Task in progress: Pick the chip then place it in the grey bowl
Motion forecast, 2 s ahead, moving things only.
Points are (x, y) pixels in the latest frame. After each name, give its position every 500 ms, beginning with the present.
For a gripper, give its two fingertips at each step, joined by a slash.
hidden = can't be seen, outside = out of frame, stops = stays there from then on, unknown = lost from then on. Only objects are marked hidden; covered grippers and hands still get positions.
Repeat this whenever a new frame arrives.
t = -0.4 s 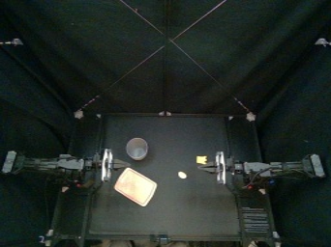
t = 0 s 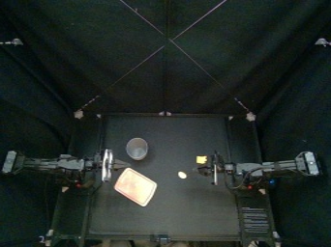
right gripper: (192, 171)/(192, 169) (199, 176)/(199, 175) (190, 178)/(189, 175) (185, 178)/(181, 175) (184, 177)/(179, 175)

